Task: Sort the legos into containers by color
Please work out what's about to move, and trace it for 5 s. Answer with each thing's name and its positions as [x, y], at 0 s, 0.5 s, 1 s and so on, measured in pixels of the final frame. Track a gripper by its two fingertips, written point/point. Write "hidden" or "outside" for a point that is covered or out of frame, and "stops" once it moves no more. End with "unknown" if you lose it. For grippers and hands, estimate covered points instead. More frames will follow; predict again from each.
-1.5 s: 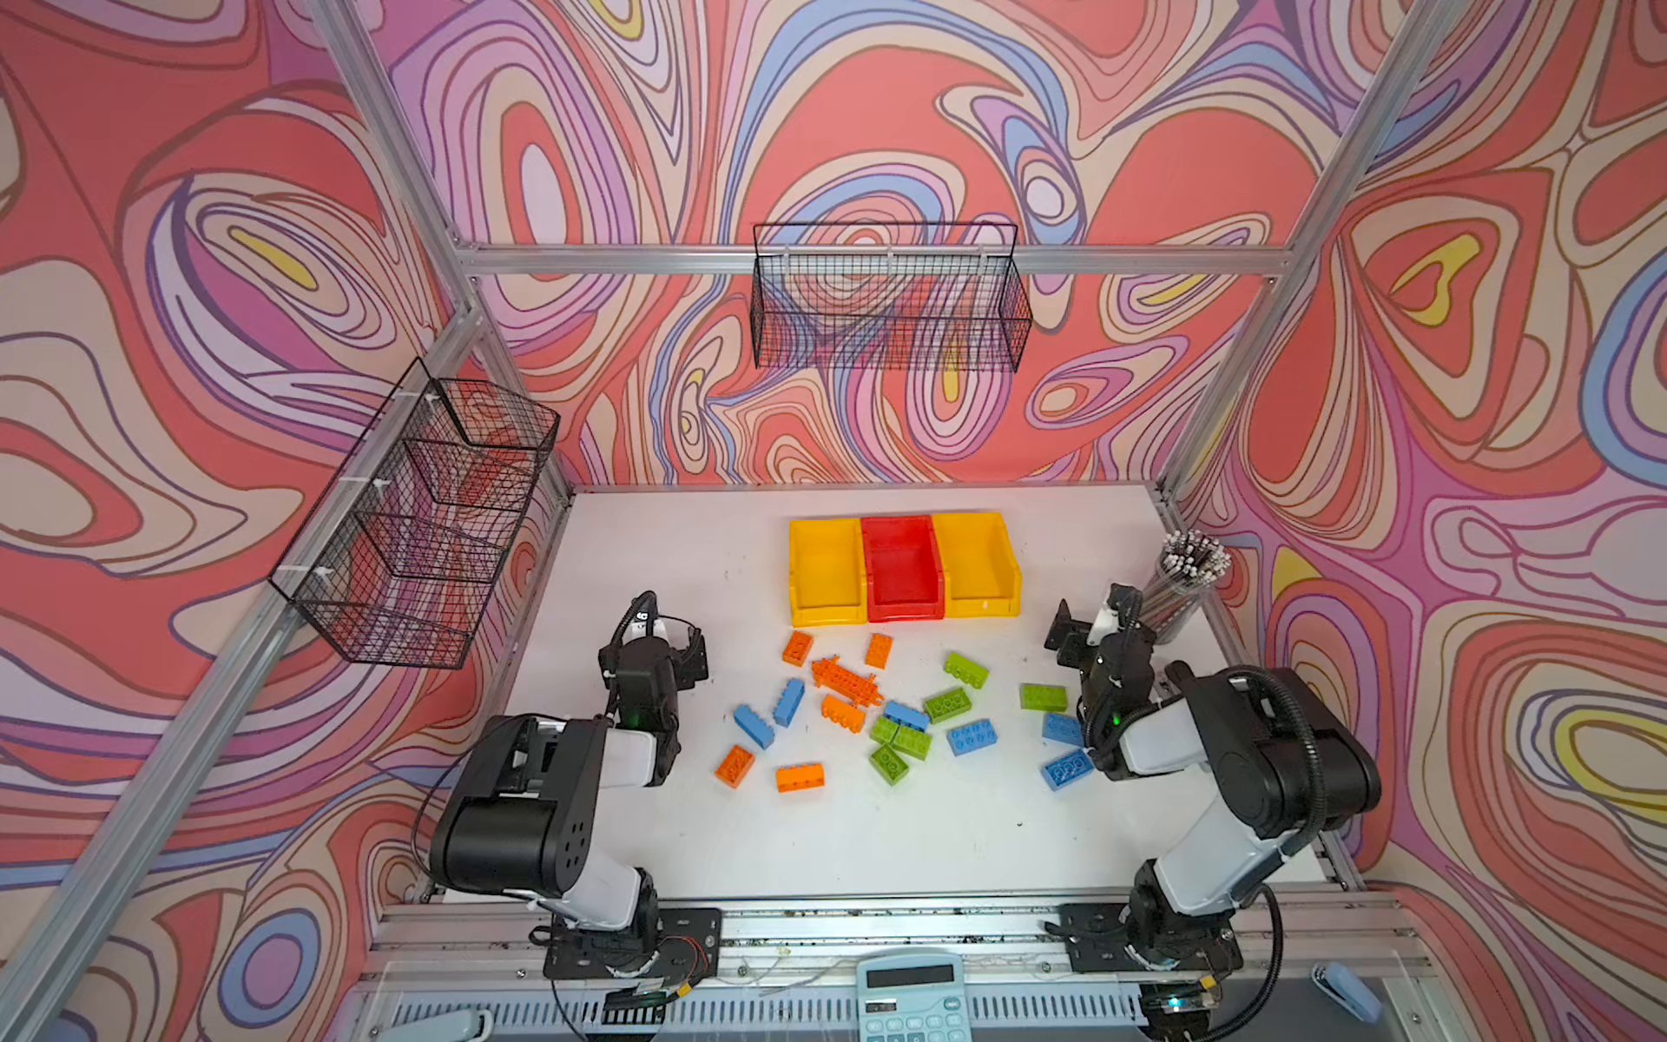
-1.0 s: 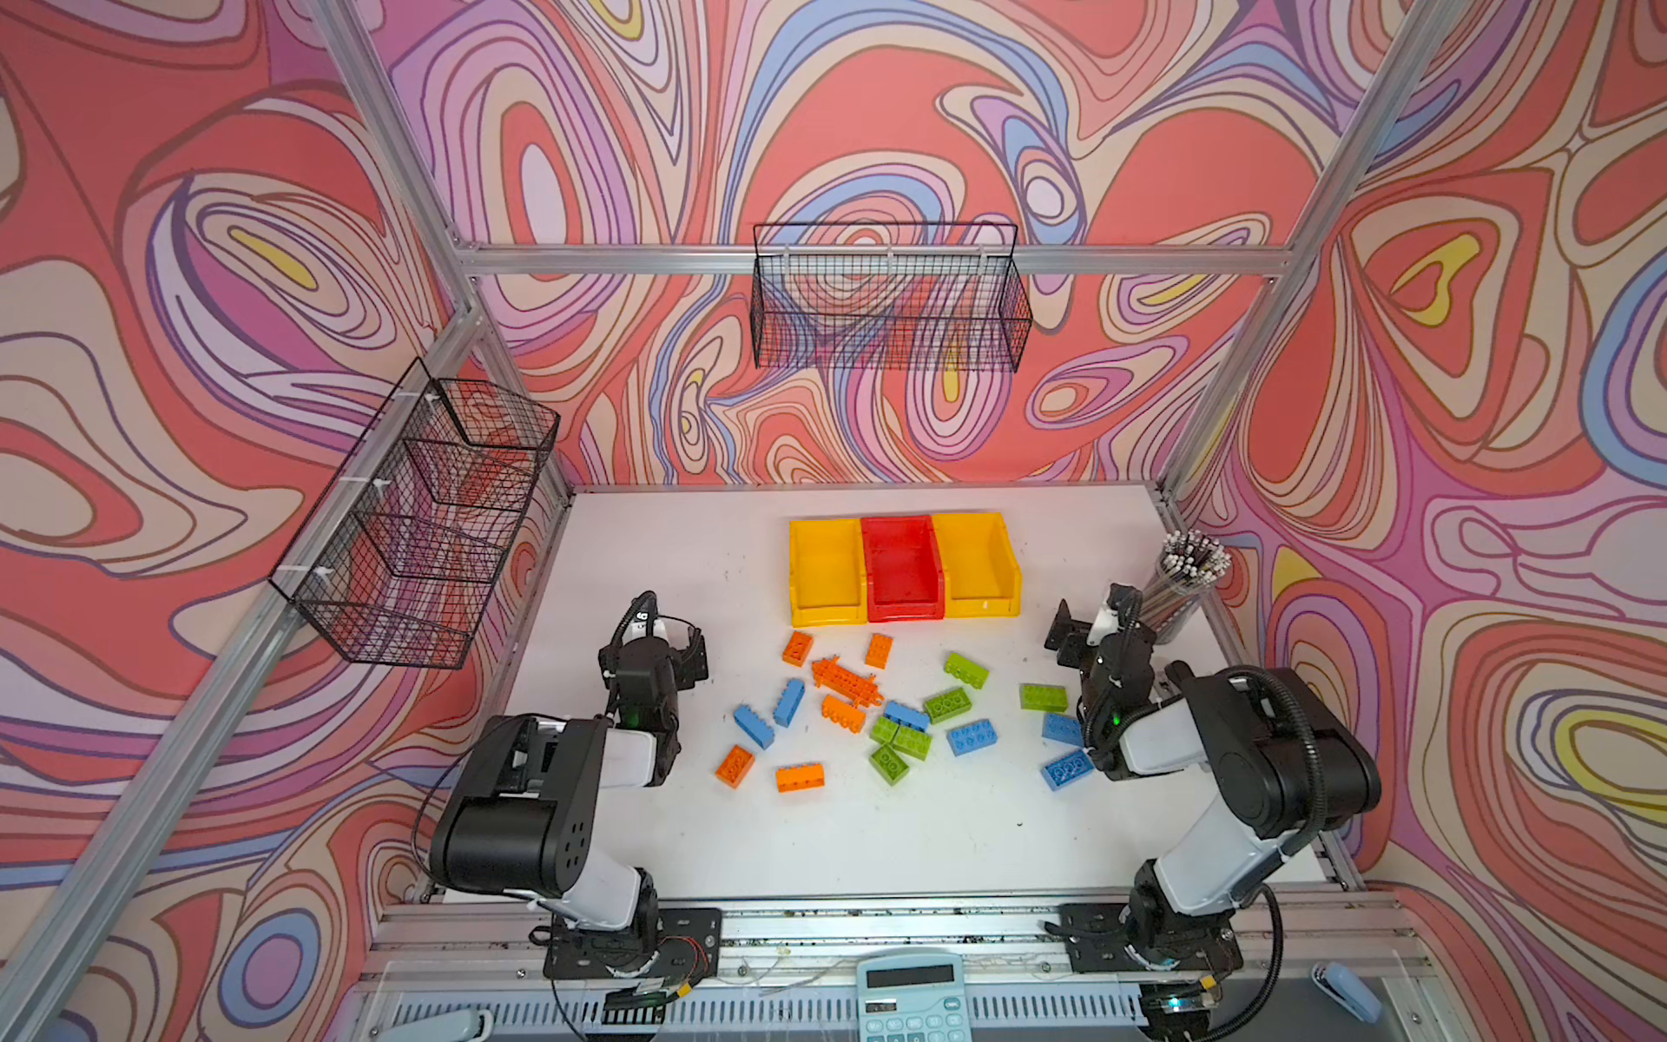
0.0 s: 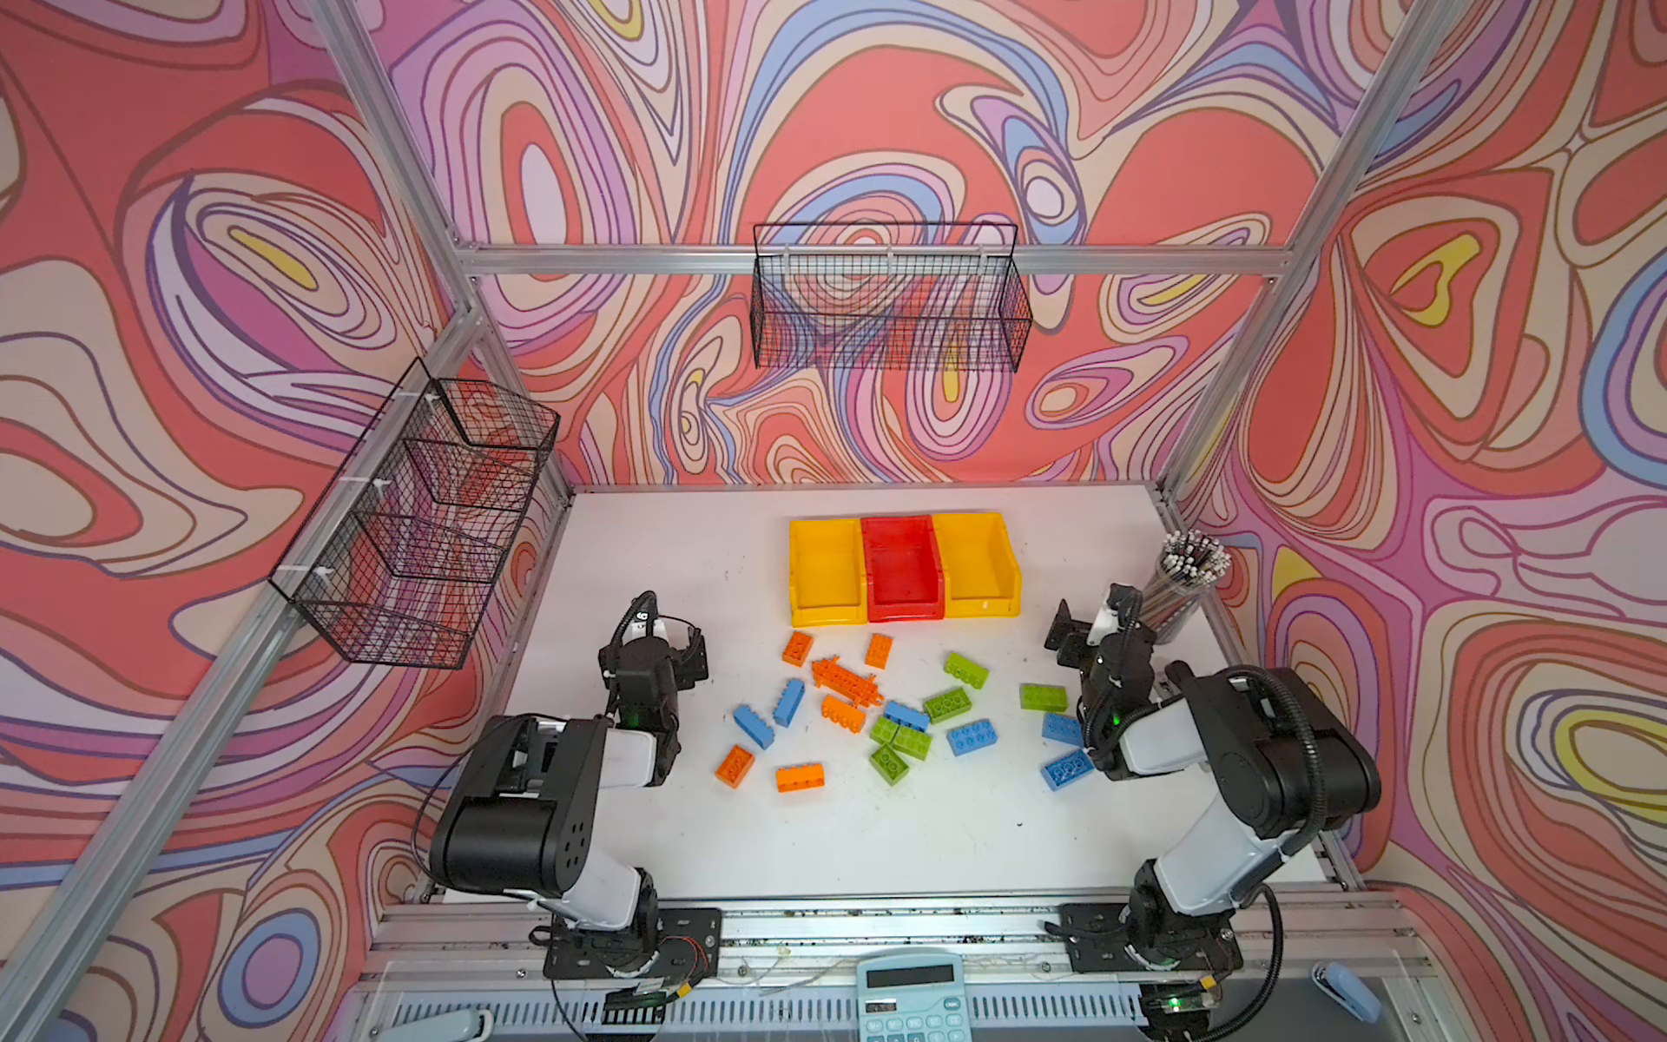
green lego brick: [1042, 696] [1042, 696] [1042, 696] [1042, 696] [1042, 696] hidden hidden hidden hidden hidden [974, 565]
left gripper: [612, 643]/[698, 641] [623, 633]/[712, 633] [633, 623]/[727, 625] [791, 646]/[857, 671] [844, 676]/[893, 707] [846, 681]/[891, 712] [838, 679]/[883, 709] [827, 677]/[874, 706] [817, 675]/[866, 702] stops
right gripper: [1055, 620]/[1136, 628] [1059, 591]/[1130, 599] [1063, 563]/[1125, 570] [1032, 630]/[1084, 638] [1022, 673]/[1067, 680] [1023, 689]/[1060, 695] [1012, 666]/[1044, 671] [992, 621]/[1021, 626] [972, 576]/[999, 581] [956, 557]/[995, 563] [969, 555]/[1008, 560]

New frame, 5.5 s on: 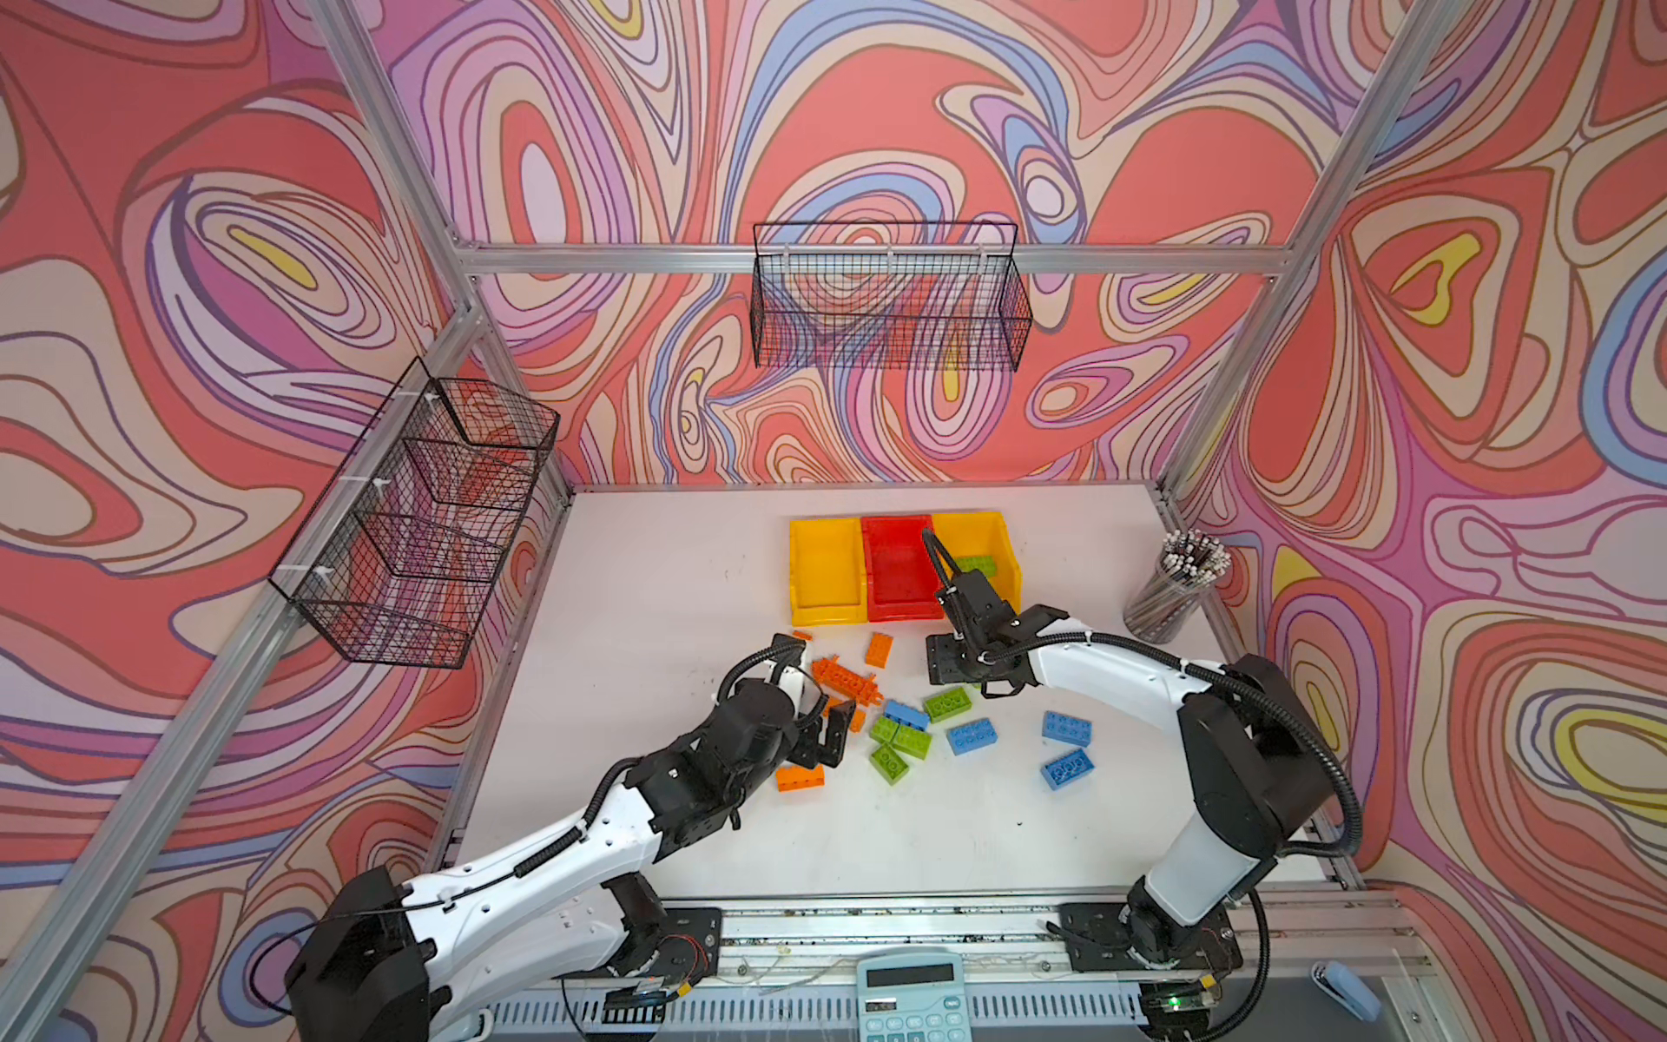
green lego brick: hidden hidden hidden [974, 634] [976, 583] [982, 578] hidden [982, 578] stops
left gripper: [794, 709]/[847, 729] [786, 720]/[836, 740] [786, 719]/[836, 740] [800, 703]/[850, 726] [824, 682]/[873, 703] [821, 683]/[871, 703] [799, 709]/[851, 727] [786, 732]/[836, 751] stops
right gripper: [938, 667]/[979, 669] [937, 667]/[976, 670] [944, 663]/[973, 666] [952, 626]/[983, 631] [962, 571]/[989, 576] [957, 573]/[996, 577] [947, 646]/[989, 648] [931, 700]/[973, 699] [925, 708]/[964, 704] [926, 713]/[957, 708] [926, 699]/[954, 695]

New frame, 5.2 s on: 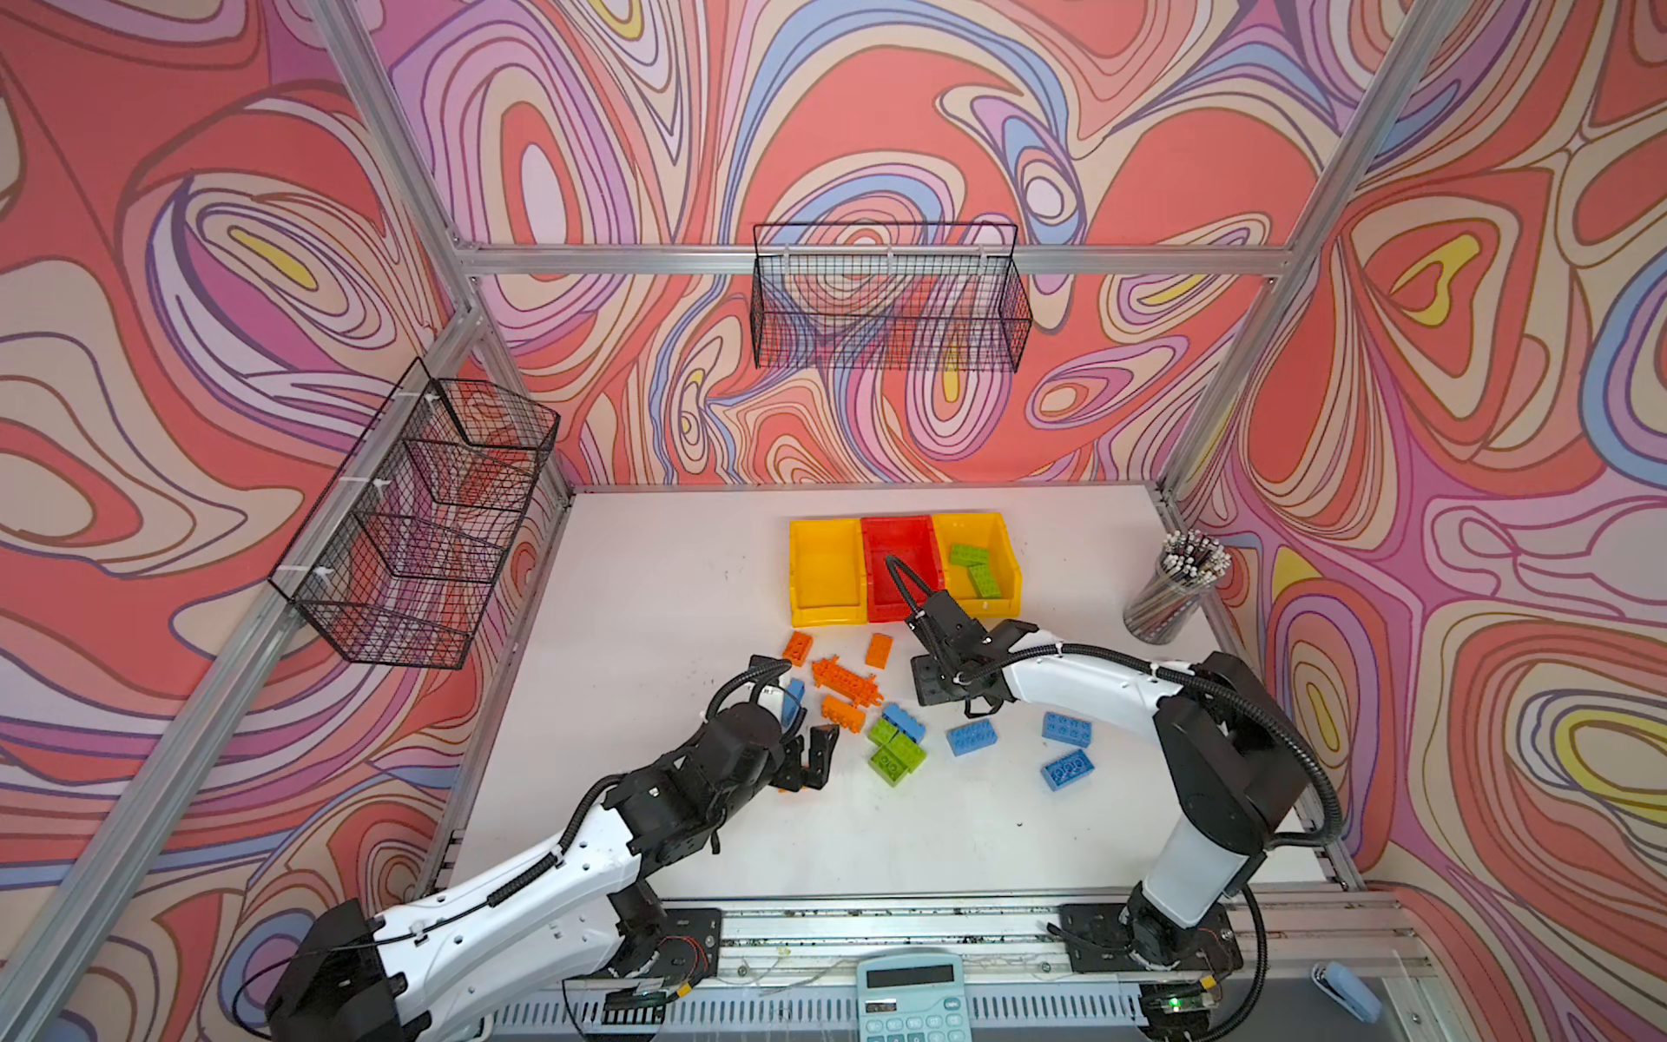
left gripper: [784, 732]/[831, 750] [808, 706]/[855, 724] [823, 689]/[871, 709] [823, 706]/[871, 726] [844, 748]/[885, 772] [869, 764]/[903, 791] [876, 758]/[905, 783] [877, 757]/[900, 780] [880, 755]/[899, 776] [912, 711]/[933, 729] [958, 593]/[979, 607]
right gripper: [925, 690]/[953, 688] [949, 609]/[978, 611] [960, 559]/[995, 564] [950, 590]/[991, 594] [954, 647]/[996, 650] [967, 677]/[1008, 680] [978, 680]/[1019, 683] [986, 681]/[1028, 683] [992, 683]/[1034, 685] [1008, 680]/[1050, 685] [1021, 673]/[1063, 683]

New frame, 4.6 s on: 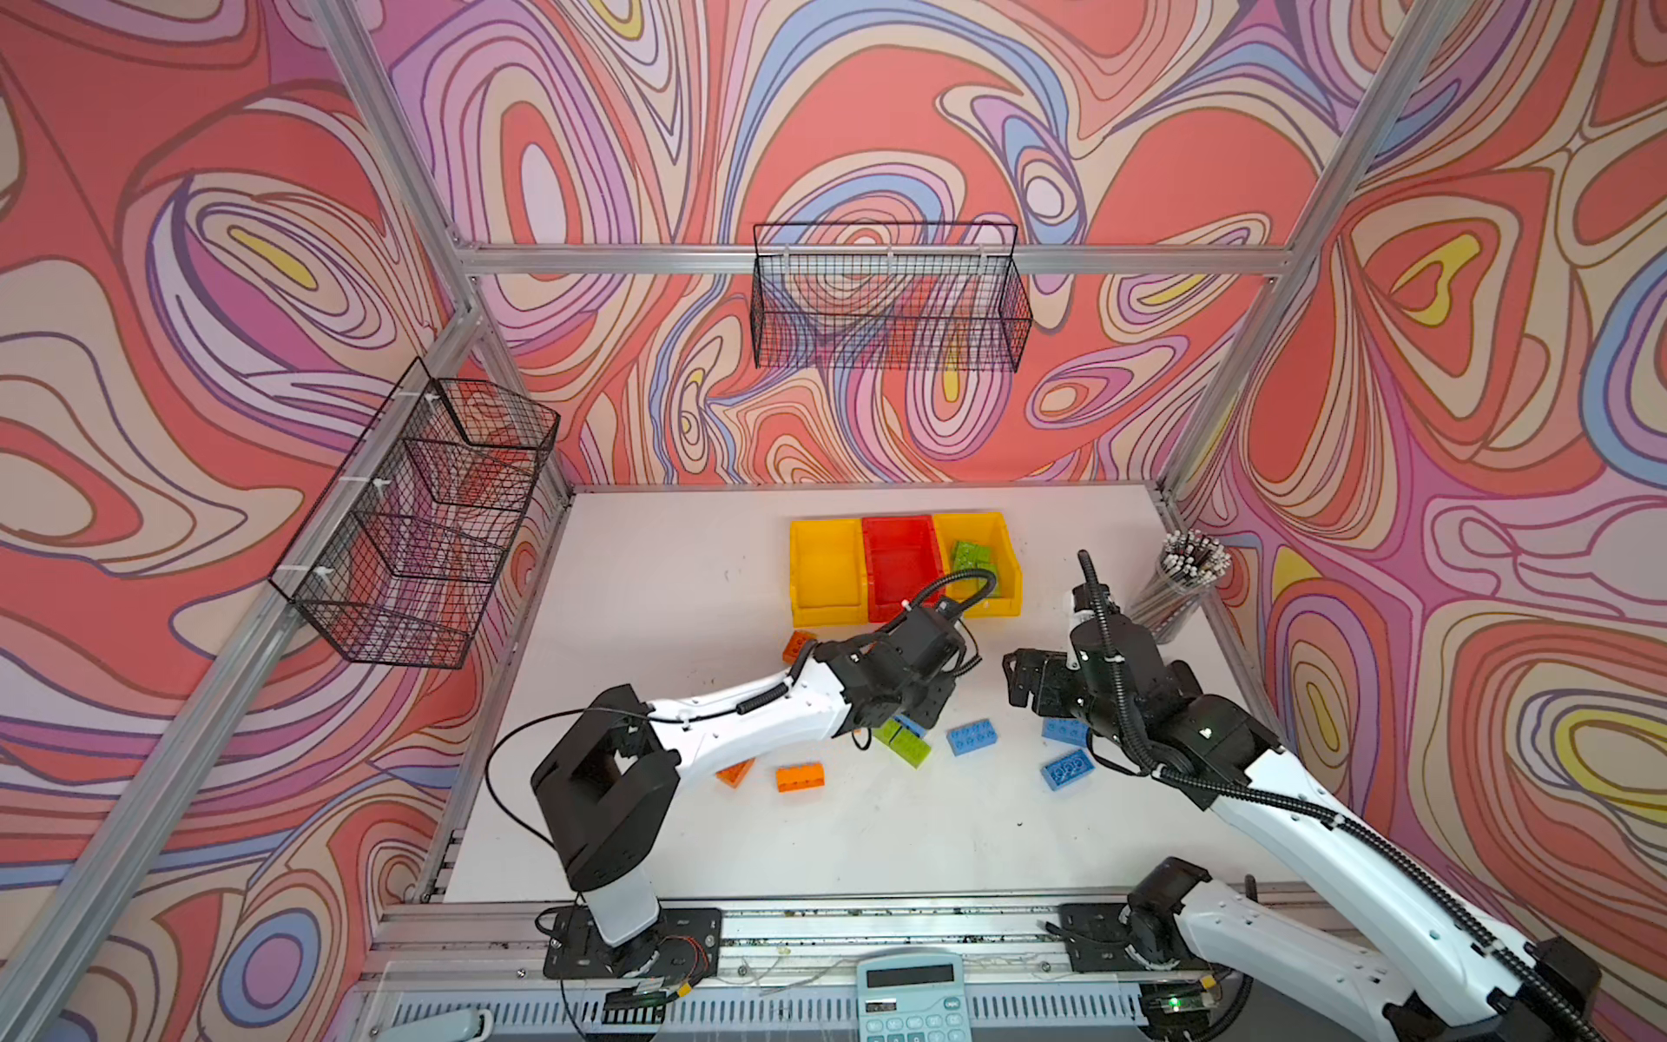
left gripper: [925, 683]/[946, 701] [966, 570]/[987, 584] [966, 564]/[996, 575] [958, 559]/[992, 571] [888, 612]/[927, 624] [813, 686]/[854, 697] [783, 720]/[825, 729] [768, 735]/[810, 742] [765, 736]/[807, 744] [770, 730]/[812, 739] [796, 703]/[840, 712]
right gripper: [1011, 677]/[1052, 685] [1024, 672]/[1065, 683] [1028, 668]/[1070, 678] [1022, 663]/[1064, 674] [978, 690]/[1019, 697] [924, 729]/[963, 731] [898, 748]/[933, 746] [883, 758]/[917, 753] [891, 755]/[920, 750] [910, 714]/[936, 711] [945, 615]/[972, 616]

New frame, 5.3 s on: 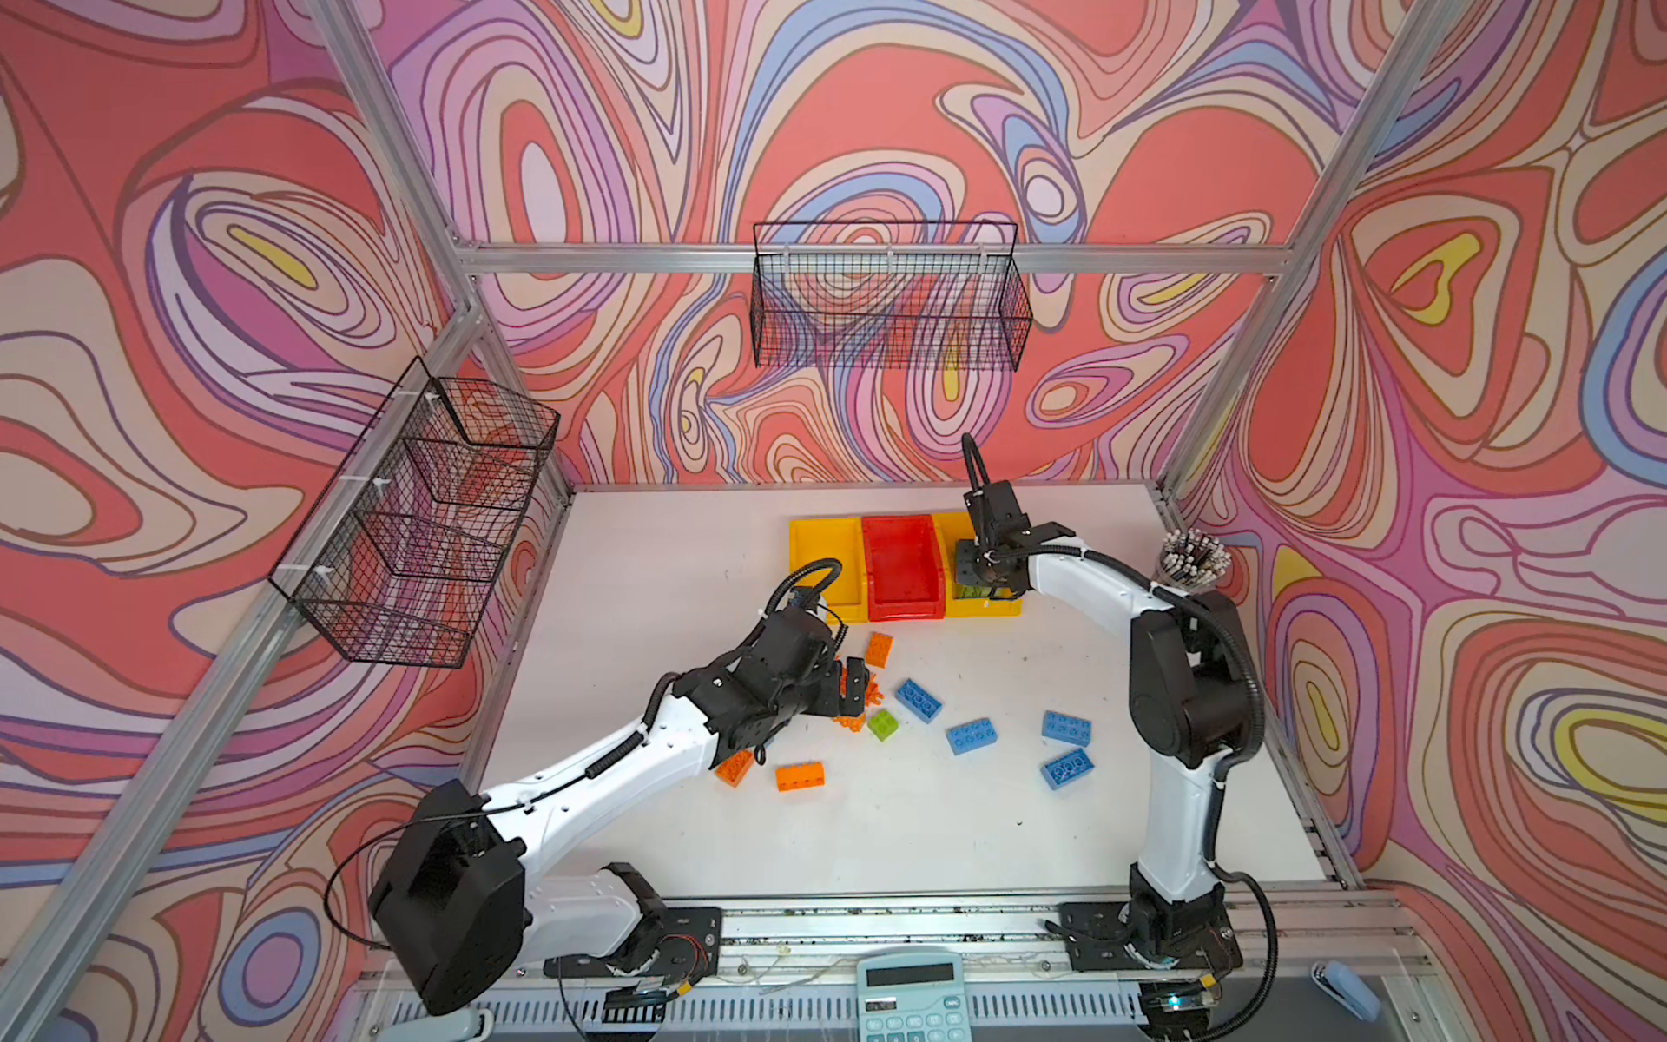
left gripper: [818, 683]/[862, 690] [810, 690]/[854, 698] [780, 729]/[822, 737] [757, 752]/[799, 763] [753, 761]/[794, 771] [753, 760]/[794, 771] [753, 759]/[794, 770] [753, 758]/[794, 768] [757, 756]/[799, 766] [798, 718]/[841, 726] [818, 700]/[862, 708]
right gripper: [961, 573]/[987, 576] [954, 588]/[990, 589] [908, 656]/[944, 654] [871, 709]/[907, 704] [867, 722]/[901, 717] [866, 725]/[899, 720] [873, 730]/[900, 725] [880, 735]/[901, 729] [883, 717]/[903, 712] [939, 607]/[962, 609] [964, 573]/[992, 575]

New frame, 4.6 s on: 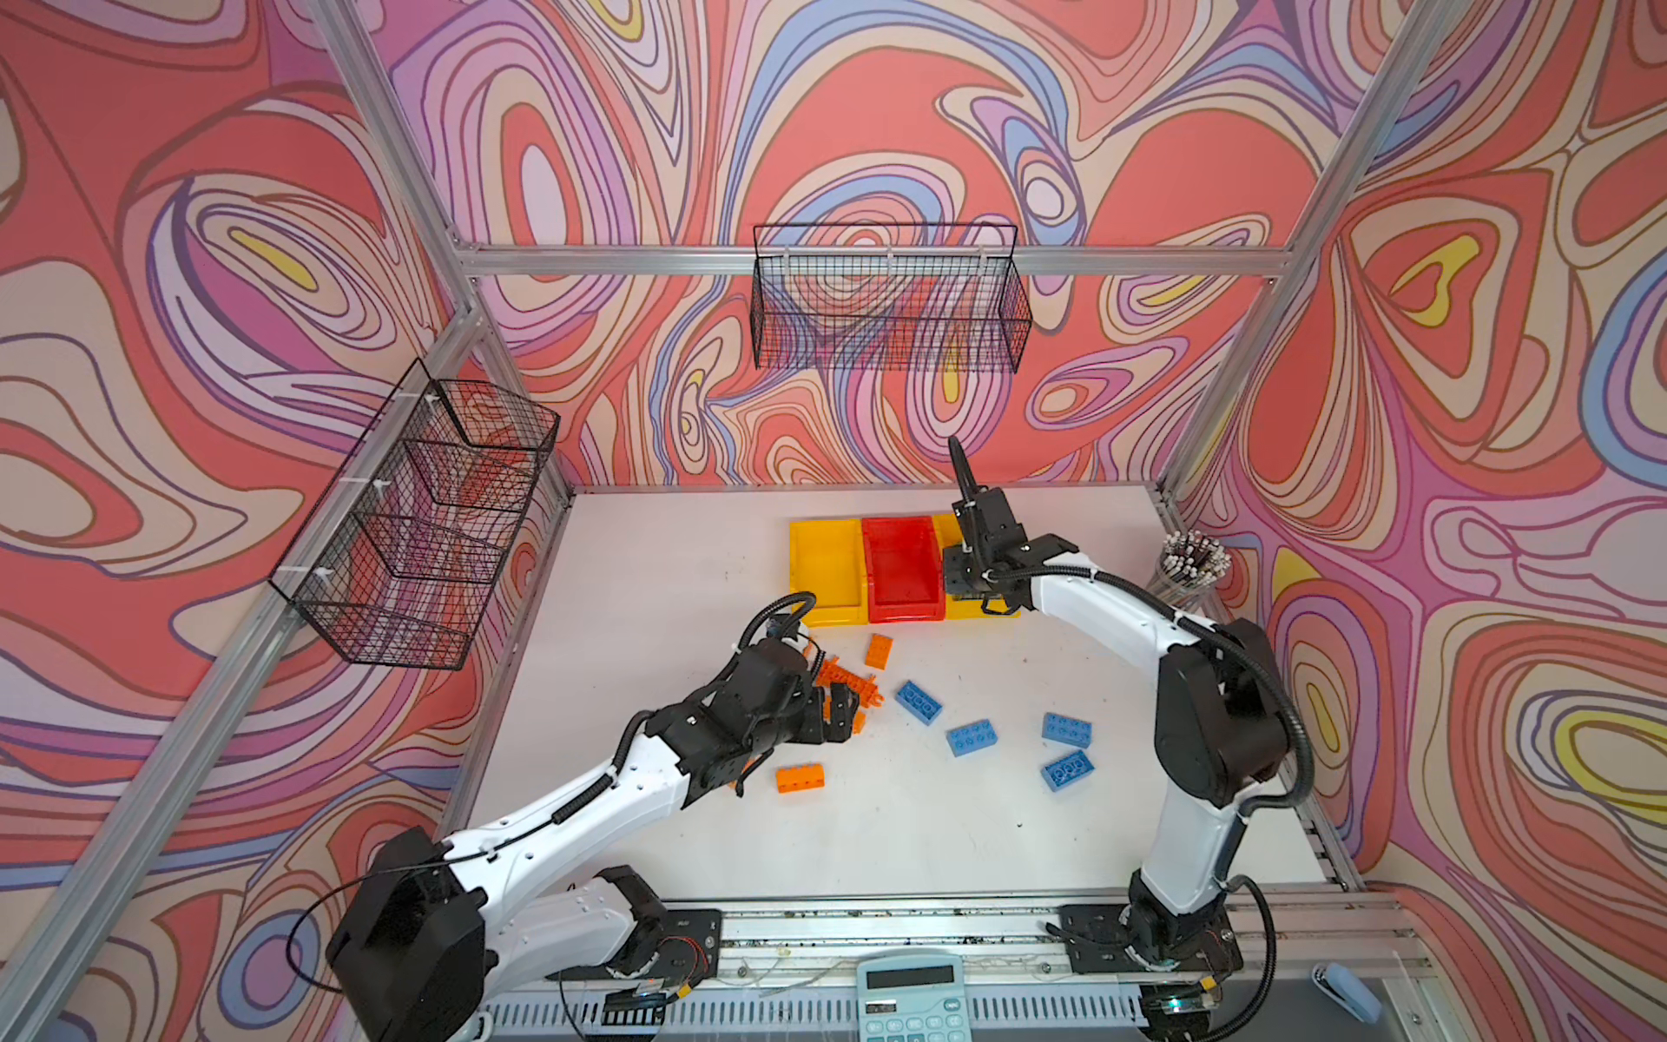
blue lego brick: [917, 701] [917, 701] [917, 701] [917, 701] hidden hidden hidden hidden hidden [922, 573] [922, 573]
left gripper: [807, 709]/[852, 716] [820, 698]/[865, 706] [826, 700]/[870, 708] [802, 740]/[843, 747] [781, 758]/[820, 766] [781, 758]/[820, 766] [781, 756]/[820, 764] [785, 752]/[824, 759] [792, 730]/[833, 738] [799, 710]/[844, 718] [815, 727]/[858, 737]
right gripper: [953, 581]/[977, 584] [966, 571]/[995, 573] [964, 587]/[998, 589] [913, 680]/[949, 676] [897, 706]/[933, 699] [901, 709]/[933, 701] [906, 709]/[931, 703] [895, 632]/[920, 629] [895, 588]/[926, 587] [907, 575]/[943, 575] [940, 628]/[977, 628]

